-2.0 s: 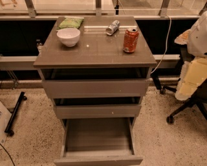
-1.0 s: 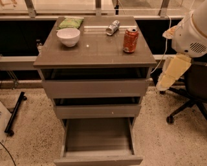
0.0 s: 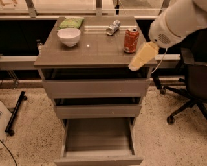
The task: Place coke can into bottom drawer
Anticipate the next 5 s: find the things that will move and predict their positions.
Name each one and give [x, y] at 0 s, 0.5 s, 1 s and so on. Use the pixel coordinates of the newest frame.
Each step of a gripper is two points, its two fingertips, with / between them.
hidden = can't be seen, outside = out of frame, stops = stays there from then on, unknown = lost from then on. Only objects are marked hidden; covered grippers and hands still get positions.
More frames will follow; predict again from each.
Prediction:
red coke can: [131, 40] [131, 40] [131, 40] [131, 40] [131, 40] [130, 40] [130, 39] [131, 38] [124, 41] [102, 57] [85, 77]
robot gripper with yellow fingers: [132, 68]/[150, 31] [123, 60]/[142, 31] [121, 55]/[137, 30] [120, 51]/[134, 30] [120, 47]/[131, 30] [120, 42]/[127, 31] [122, 39]/[126, 32] [123, 38]/[127, 29] [115, 42]/[120, 31] [93, 60]/[98, 48] [74, 80]/[80, 68]

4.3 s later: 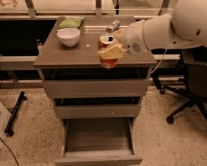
red coke can: [108, 51] [91, 71] [84, 80] [84, 84] [85, 94] [88, 105] [92, 112] [98, 118] [98, 121] [95, 124] [92, 127]
robot gripper with yellow fingers: [99, 54]/[104, 41] [80, 73]/[86, 61] [74, 82]/[79, 71] [74, 85]/[79, 75] [76, 95]/[81, 85] [80, 106]/[84, 97] [85, 113]/[89, 105] [92, 120]/[95, 111] [92, 123]/[96, 114] [89, 125]/[93, 117] [86, 128]/[90, 121]

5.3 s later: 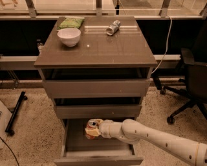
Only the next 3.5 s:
red coke can: [92, 129] [94, 132] [95, 134] [98, 134] [102, 135] [105, 137] [109, 140] [110, 142]
robot gripper with yellow fingers: [86, 130]/[90, 123] [88, 132]/[92, 125] [90, 133]/[94, 126] [93, 134]/[97, 127] [96, 135]/[101, 129] [99, 137]/[104, 131] [103, 139]/[108, 133] [104, 142]/[109, 136]

